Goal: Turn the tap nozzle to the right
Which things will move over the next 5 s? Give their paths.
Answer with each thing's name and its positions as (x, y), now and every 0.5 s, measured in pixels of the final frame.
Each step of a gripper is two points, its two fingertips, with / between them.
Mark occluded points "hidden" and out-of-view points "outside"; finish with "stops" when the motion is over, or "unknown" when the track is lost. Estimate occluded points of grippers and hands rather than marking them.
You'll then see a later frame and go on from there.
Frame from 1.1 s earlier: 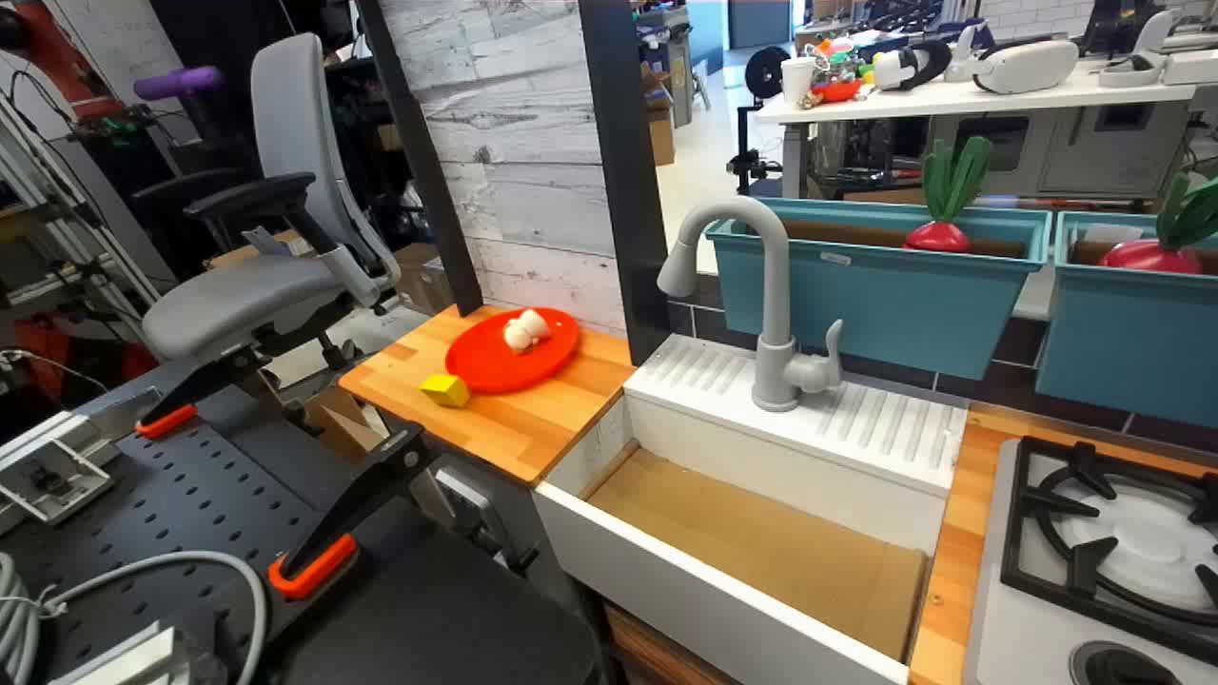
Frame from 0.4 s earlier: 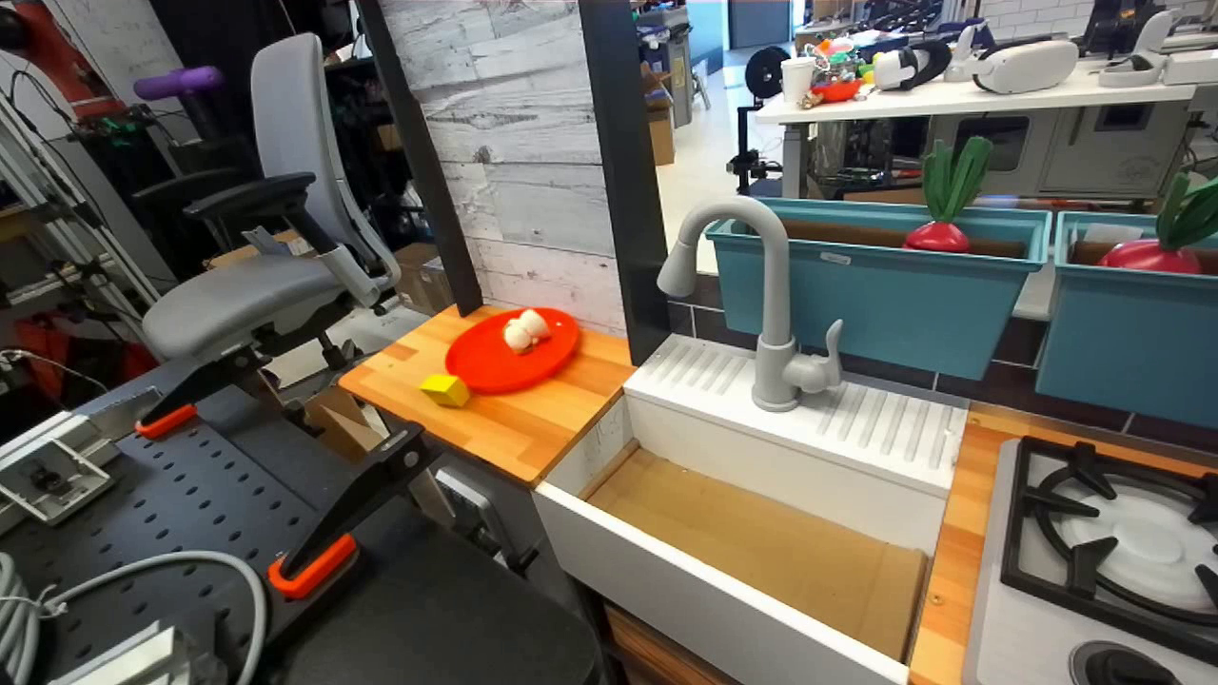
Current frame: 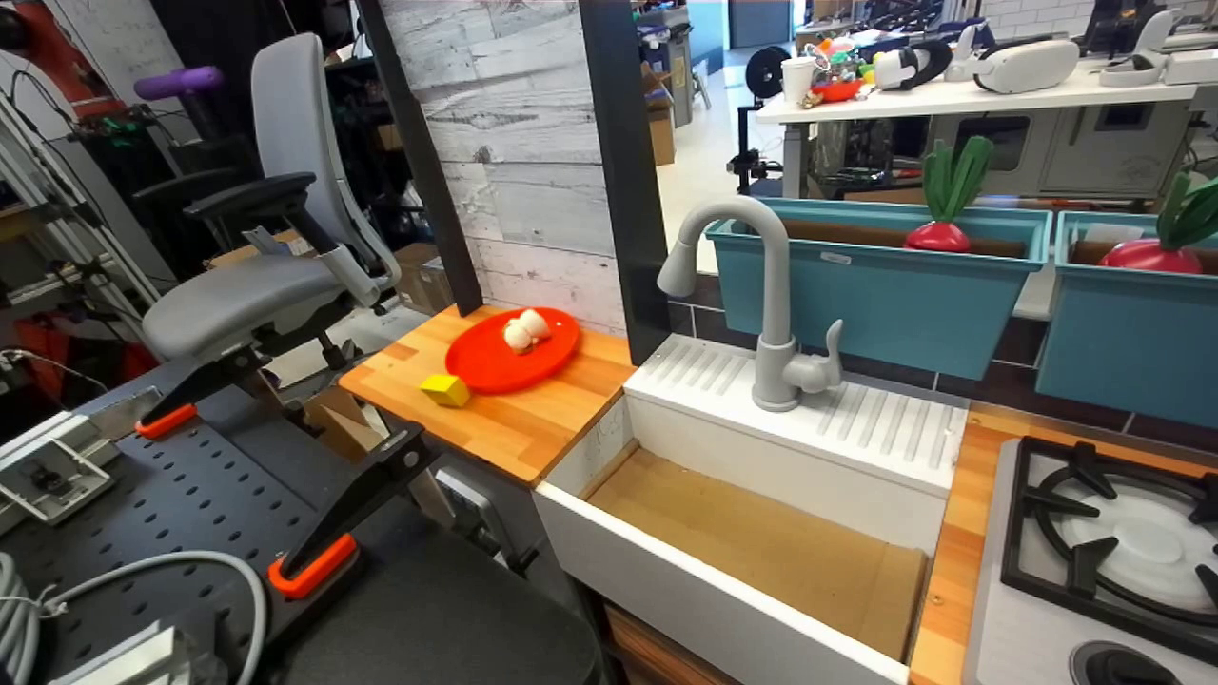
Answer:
gripper: outside outside (559, 57)/(557, 34) (681, 129)/(679, 94) (703, 175)/(701, 137) (697, 192)/(698, 152) (677, 256)/(688, 213) (691, 276)/(699, 250) (696, 266)/(699, 254) (699, 274)/(698, 263) (726, 293)/(713, 283)

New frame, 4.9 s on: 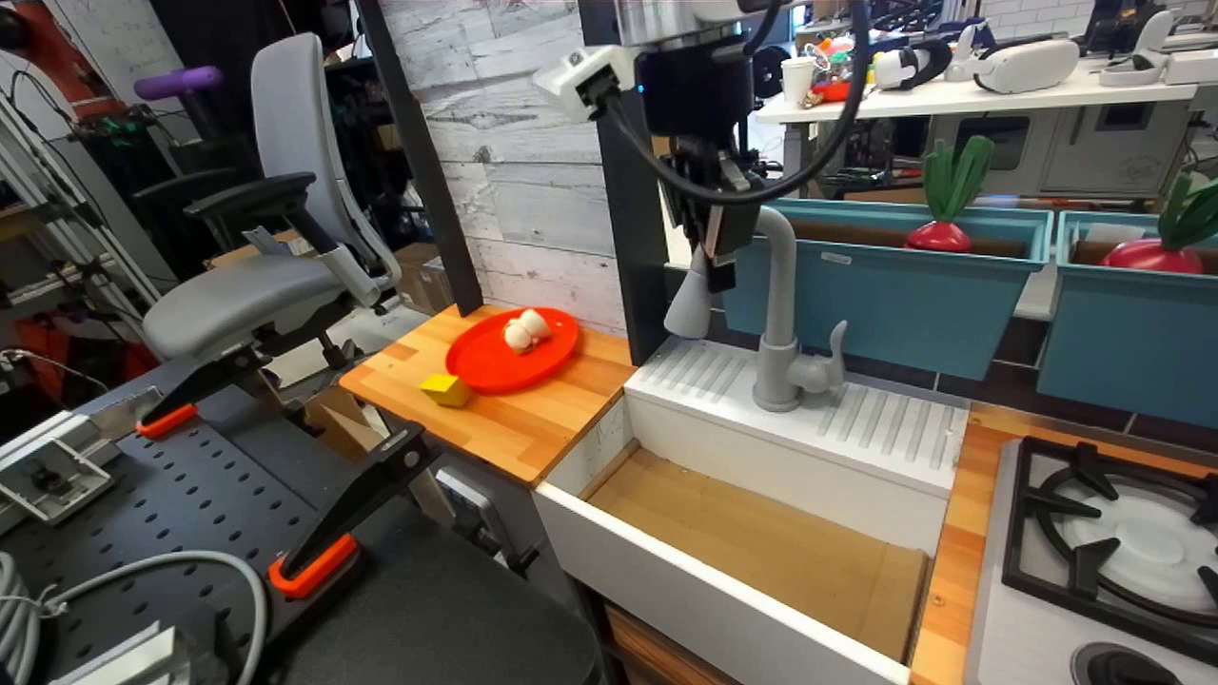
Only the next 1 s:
gripper: (722, 291)/(710, 281) (752, 302)/(726, 291) (794, 316)/(723, 292)

